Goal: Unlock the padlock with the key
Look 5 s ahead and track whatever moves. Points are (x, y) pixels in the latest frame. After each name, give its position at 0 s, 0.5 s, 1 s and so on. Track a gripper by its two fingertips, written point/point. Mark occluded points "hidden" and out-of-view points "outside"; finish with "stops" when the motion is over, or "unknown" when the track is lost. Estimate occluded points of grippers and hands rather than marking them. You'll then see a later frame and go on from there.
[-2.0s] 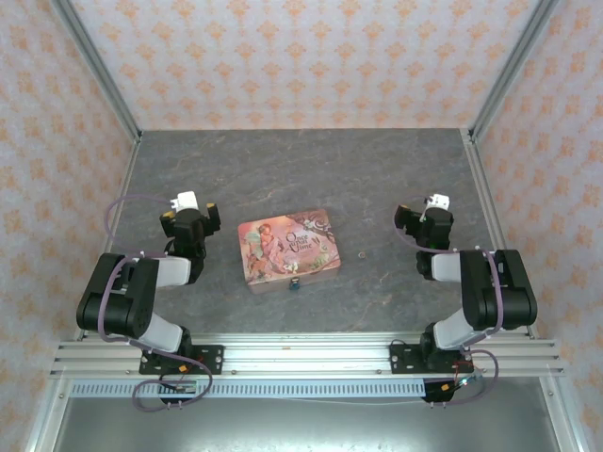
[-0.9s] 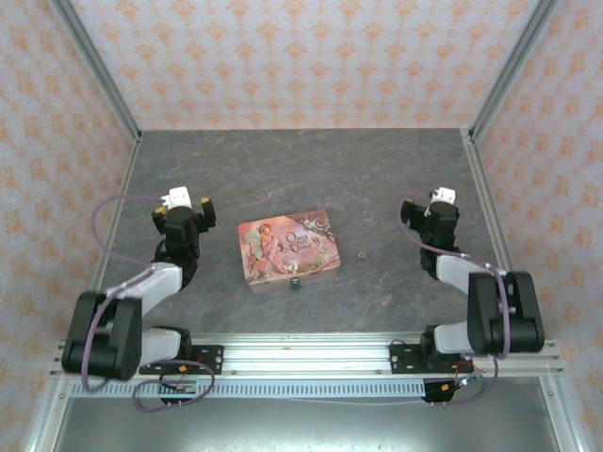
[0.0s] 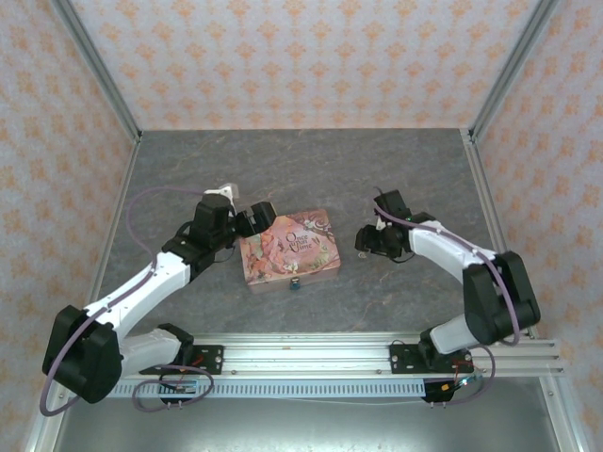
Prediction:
robot's left gripper: (245, 219)/(271, 209) (248, 219)/(274, 210) (248, 220)/(275, 210) (247, 217)/(274, 208) (247, 217)/(274, 208) (252, 214)/(275, 202) (293, 213)/(302, 192) (323, 217)/(323, 198) (324, 211)/(322, 196) (324, 210)/(322, 199) (322, 207)/(322, 204)
robot's right gripper: (361, 244)/(377, 248) (358, 247)/(372, 250) (361, 252)/(371, 253) (365, 257)/(373, 258) (368, 258)/(368, 259) (362, 254)/(362, 254) (345, 209)/(345, 209) (324, 202)/(324, 202) stops

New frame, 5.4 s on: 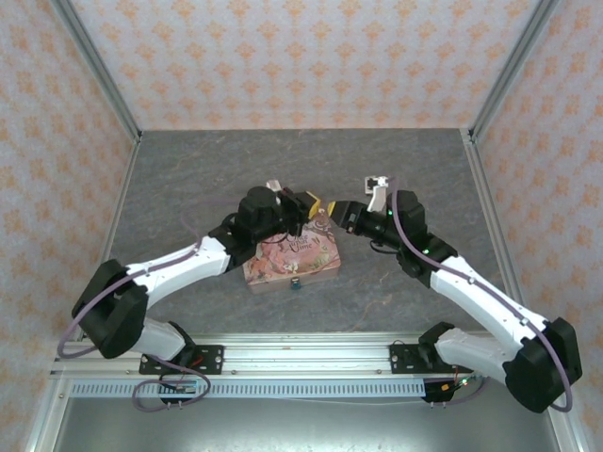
pink illustrated box: (289, 250) (289, 250) (289, 250) (289, 250) (289, 250) (289, 250) (291, 249) (294, 238) (293, 224) (293, 216) (293, 216)
small blue padlock: (295, 284) (295, 284) (295, 284) (295, 284) (295, 284) (295, 284) (296, 283) (299, 271) (298, 255) (298, 246) (298, 246)
small silver key: (321, 210) (315, 201) (311, 196) (310, 195) (309, 195) hidden hidden hidden hidden hidden hidden
robot's left gripper: (318, 200)/(318, 200) (310, 174)/(310, 174) (313, 176)/(313, 176) (313, 176)/(313, 176) (302, 183)/(309, 182) (274, 209)/(302, 209) (284, 231)/(311, 232) (289, 216)/(315, 215) (287, 195)/(311, 193) (267, 210)/(292, 211) (282, 248)/(303, 249)
robot's right gripper: (330, 206)/(336, 208) (329, 200)/(332, 201) (315, 199)/(317, 199) (312, 198)/(313, 198) (317, 203)/(317, 203) (354, 215)/(354, 215) (361, 220)/(361, 220) (361, 223)/(361, 223) (353, 228)/(353, 228) (332, 217)/(333, 217) (317, 208)/(317, 208)

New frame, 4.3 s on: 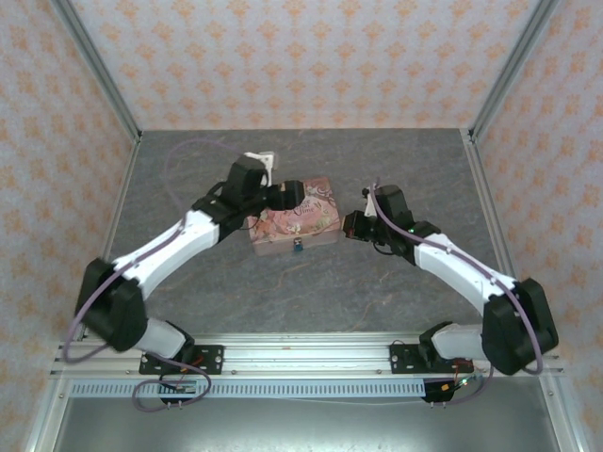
robot's left gripper: (274, 188)/(300, 188) (274, 249)/(296, 250) (286, 249)/(308, 250) (287, 250)/(308, 251) (290, 246)/(307, 246) (291, 243)/(305, 244) (290, 240)/(301, 240) (291, 240)/(298, 240) (295, 238)/(301, 236) (297, 241)/(303, 238) (299, 244)/(304, 241)
robot's right gripper: (345, 223)/(345, 223) (318, 206)/(319, 206) (316, 208)/(317, 208) (315, 208)/(315, 208) (315, 208)/(315, 208) (315, 208)/(315, 208) (314, 208)/(314, 208) (313, 207)/(313, 207) (333, 220)/(333, 220) (324, 254)/(324, 254) (316, 254)/(316, 254)

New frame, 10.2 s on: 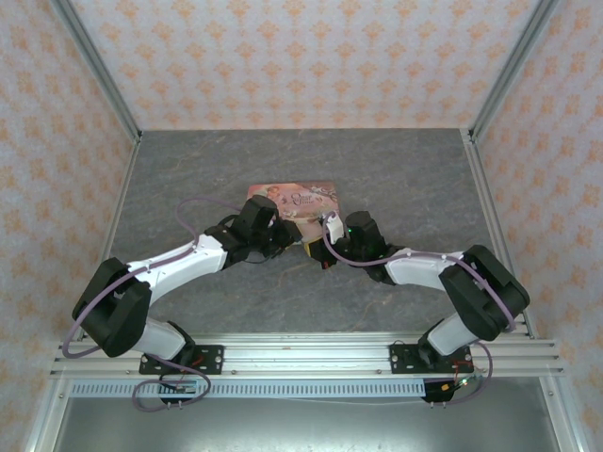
small silver key: (301, 243) (300, 241) (300, 242) hidden hidden hidden hidden hidden hidden hidden (314, 257)
robot's left gripper: (295, 239)/(300, 235) (295, 238)/(299, 234) (295, 238)/(300, 234) (296, 243)/(301, 239) (295, 248)/(305, 239) (283, 251)/(294, 237) (290, 245)/(296, 236) (293, 244)/(300, 233) (295, 240)/(297, 238) stops
robot's right gripper: (307, 245)/(307, 245) (307, 242)/(307, 242) (305, 239)/(306, 239) (307, 245)/(307, 245) (304, 252)/(304, 252) (303, 251)/(303, 251) (301, 249)/(301, 249) (301, 248)/(301, 248) (302, 246)/(303, 246) (303, 246)/(310, 249) (315, 251)/(326, 242)

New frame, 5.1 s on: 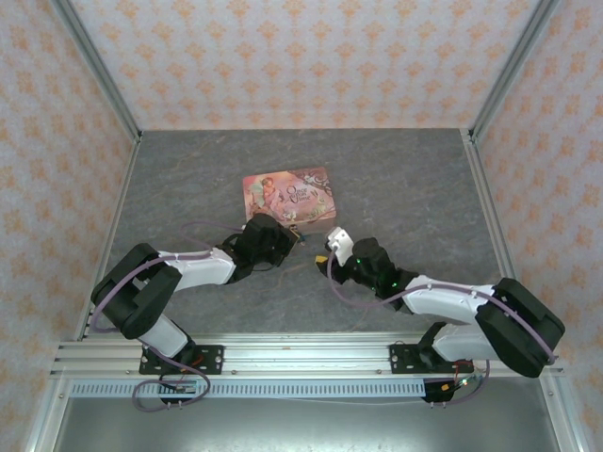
small silver key: (314, 257) (318, 244) (308, 239) hidden hidden hidden hidden hidden hidden hidden (299, 238)
robot's right gripper: (319, 256)/(330, 245) (311, 264)/(318, 250) (305, 254)/(310, 245) (303, 249)/(306, 243) (303, 245)/(305, 242) stops

